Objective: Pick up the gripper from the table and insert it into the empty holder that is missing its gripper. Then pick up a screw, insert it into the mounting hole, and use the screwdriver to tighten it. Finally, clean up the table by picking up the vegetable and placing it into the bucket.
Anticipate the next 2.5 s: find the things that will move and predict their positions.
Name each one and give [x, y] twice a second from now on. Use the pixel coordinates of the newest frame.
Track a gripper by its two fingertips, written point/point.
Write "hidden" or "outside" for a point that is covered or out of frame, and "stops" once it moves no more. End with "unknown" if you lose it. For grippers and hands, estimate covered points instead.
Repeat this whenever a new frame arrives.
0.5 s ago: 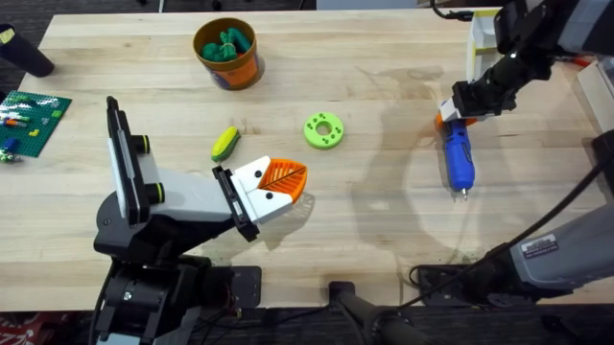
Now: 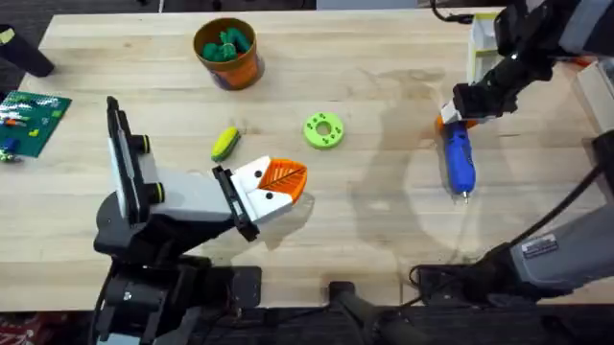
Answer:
right gripper: [439, 127]/[467, 126] [425, 133]/[472, 126] [420, 139]/[476, 132] [416, 147]/[473, 141] [418, 149]/[476, 145] [415, 141]/[474, 135]

